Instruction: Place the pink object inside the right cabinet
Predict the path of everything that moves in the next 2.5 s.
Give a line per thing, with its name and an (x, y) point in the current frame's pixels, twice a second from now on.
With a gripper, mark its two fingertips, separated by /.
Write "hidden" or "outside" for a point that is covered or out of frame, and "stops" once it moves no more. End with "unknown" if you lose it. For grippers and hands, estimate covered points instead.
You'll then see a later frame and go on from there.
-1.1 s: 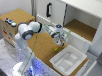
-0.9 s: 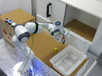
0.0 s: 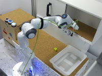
pinkish-red cube: (74, 29) (76, 29) (77, 30) stops
gripper: (75, 27)/(73, 27) (77, 27)/(75, 26) (78, 28)/(74, 26) (74, 28)/(70, 25) (69, 32)/(64, 29) (63, 36)/(59, 33)

